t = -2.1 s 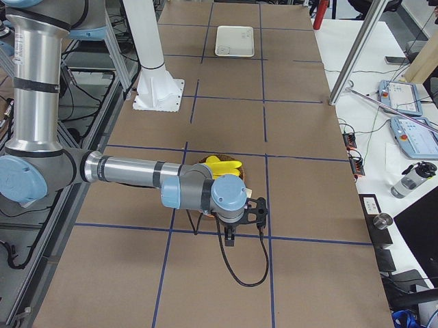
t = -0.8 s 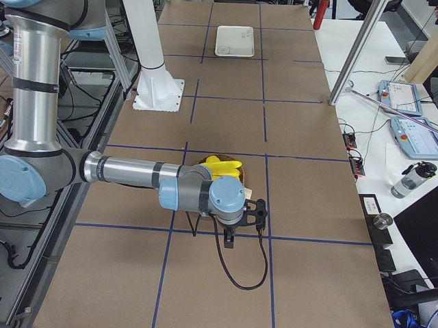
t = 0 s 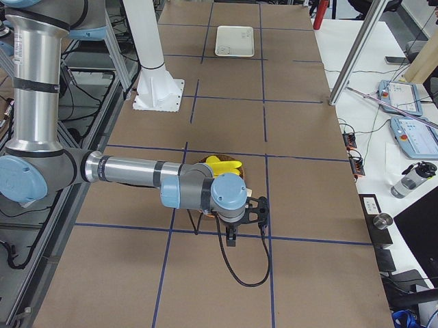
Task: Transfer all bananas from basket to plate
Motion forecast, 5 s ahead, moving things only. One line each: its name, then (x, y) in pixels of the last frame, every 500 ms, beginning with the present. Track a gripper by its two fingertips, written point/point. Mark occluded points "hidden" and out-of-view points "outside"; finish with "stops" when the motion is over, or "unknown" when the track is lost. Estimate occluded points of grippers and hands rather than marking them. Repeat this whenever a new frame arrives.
robot's right gripper: (233, 212)/(232, 238) (240, 206)/(241, 232) (241, 202)/(241, 228) (241, 187)/(240, 211) (228, 171)/(226, 193) (219, 172)/(216, 193) (211, 173)/(208, 192) (209, 174)/(208, 191) (208, 181)/(207, 199) stops

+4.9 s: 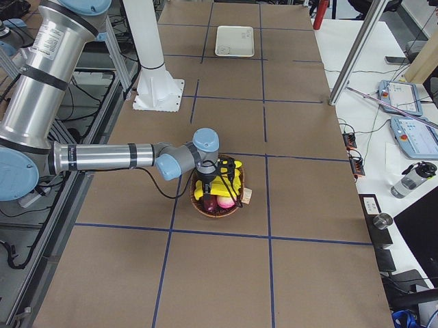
yellow banana: (217, 191) (217, 191) (217, 191) (217, 191) (215, 190) (212, 190) (221, 177) (246, 147) (258, 120) (253, 98) (248, 78)
robot's left gripper: outside outside outside outside outside outside outside outside (252, 2)/(252, 5) (260, 26)/(262, 27) (256, 48)/(261, 46)
robot's right gripper: (207, 182)/(207, 198) (207, 183)/(207, 199) (207, 185)/(207, 198) (207, 188)/(207, 196) (206, 187)/(206, 195) (201, 185)/(201, 193) (208, 183)/(209, 192) (237, 150)/(239, 159) (251, 108)/(252, 115) (244, 85)/(244, 92) (238, 76)/(239, 82)

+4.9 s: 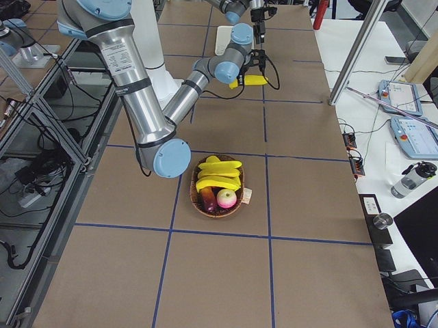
yellow banana: (248, 81) (245, 67) (242, 61) (240, 57) (240, 58) (240, 58) (243, 56) (250, 51) (246, 39) (239, 27) (238, 28)
robot's left gripper: (258, 44)/(262, 43) (249, 54)/(255, 50) (240, 59)/(245, 54) (239, 60)/(243, 55) (238, 62)/(240, 60) (237, 63)/(239, 61) (241, 64)/(243, 63) (249, 57)/(251, 57) (250, 36)/(251, 38) (240, 28)/(241, 31) (237, 28)/(239, 31)
robot's right gripper: (240, 78)/(240, 85) (234, 65)/(235, 72) (230, 59)/(232, 65) (229, 56)/(230, 62) (228, 55)/(230, 62) (228, 48)/(230, 64) (228, 46)/(230, 63) (231, 56)/(232, 73) (235, 69)/(235, 86) (237, 76)/(236, 93) (238, 80)/(236, 97)

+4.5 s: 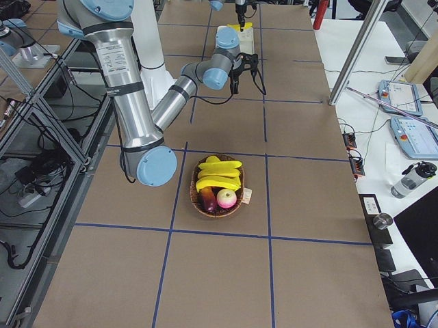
robot's right gripper: (237, 75)/(236, 92) (238, 80)/(236, 97) (238, 83)/(237, 100) (238, 101)/(238, 118) (226, 131)/(228, 148) (216, 146)/(218, 164) (214, 157)/(216, 174) (216, 160)/(218, 172) (218, 161)/(219, 173) stops

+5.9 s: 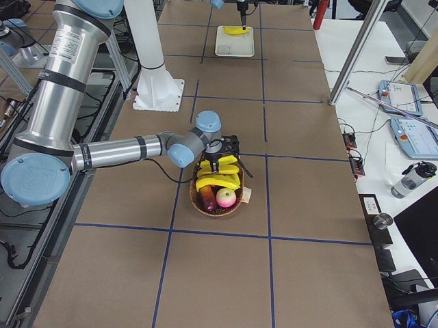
yellow banana: (219, 162) (220, 159) (220, 155) (225, 140) (236, 113) (236, 89) (233, 74) (230, 63) (228, 56) stops
robot's left gripper: (243, 24)/(244, 30) (243, 24)/(244, 30) (243, 24)/(244, 30) (244, 24)/(244, 30) (249, 27)/(250, 32) (254, 40)/(258, 41) (250, 45)/(255, 42) (240, 51)/(243, 46) (231, 55)/(233, 50) (227, 57)/(229, 52) (226, 58)/(227, 55)
robot's right gripper: (215, 165)/(216, 173) (213, 160)/(214, 167) (215, 153)/(216, 161) (219, 140)/(220, 148) (231, 109)/(232, 117) (231, 84)/(231, 91) (224, 65)/(224, 73) (220, 55)/(221, 62) stops

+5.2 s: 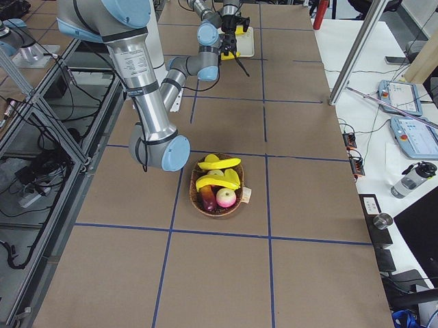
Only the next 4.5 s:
yellow banana: (227, 55) (227, 55) (235, 49) (241, 41) (233, 35) stops
robot's left gripper: (226, 58)/(226, 56) (226, 58)/(227, 56) (235, 56)/(236, 55) (244, 42)/(245, 42) (237, 35)/(239, 36) (235, 31)/(236, 33) (235, 31)/(236, 33) (235, 28)/(238, 32) (235, 25)/(238, 29) (239, 25)/(243, 28)
robot's right gripper: (218, 50)/(219, 59) (217, 43)/(219, 61) (219, 44)/(220, 62) (224, 51)/(223, 69) (226, 64)/(225, 82) (228, 70)/(227, 87) (229, 71)/(228, 88) (232, 74)/(230, 92) (228, 97)/(224, 114) (218, 118)/(213, 137)

